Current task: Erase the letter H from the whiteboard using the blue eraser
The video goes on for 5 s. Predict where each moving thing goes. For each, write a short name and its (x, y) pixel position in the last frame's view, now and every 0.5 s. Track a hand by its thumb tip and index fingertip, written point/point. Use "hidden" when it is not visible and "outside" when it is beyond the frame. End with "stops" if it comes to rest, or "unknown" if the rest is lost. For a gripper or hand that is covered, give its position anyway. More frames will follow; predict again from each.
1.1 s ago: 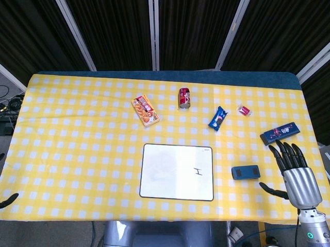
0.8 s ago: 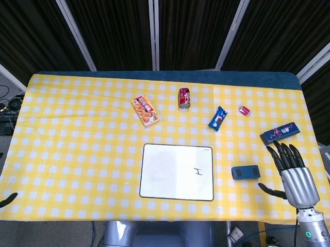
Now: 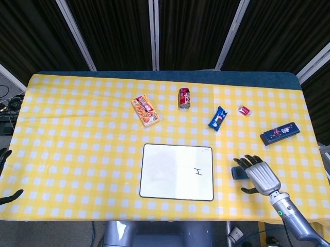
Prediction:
blue eraser: (246, 172) (246, 172) (245, 172) (234, 169) (210, 161) (199, 166) (196, 175) (197, 179) (203, 164) (201, 170) (199, 188)
right robot hand: (242, 189)/(234, 160) (242, 186)/(235, 161) (239, 181)/(236, 163) (229, 177)/(226, 159) (205, 170)/(200, 151) (195, 174)/(189, 155) (191, 182)/(185, 164) (193, 187)/(186, 169) (198, 172)/(192, 153) (196, 178)/(190, 159) (195, 196)/(187, 177)

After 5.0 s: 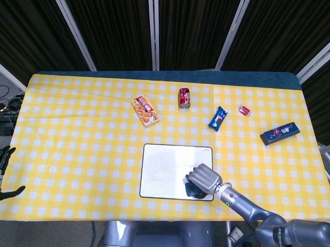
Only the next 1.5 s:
blue eraser: (199, 188) (221, 167) (231, 163) (232, 164)
right robot hand: (195, 196)/(187, 177) (215, 175)/(210, 155) (228, 173)/(220, 147) (240, 176)/(238, 143)

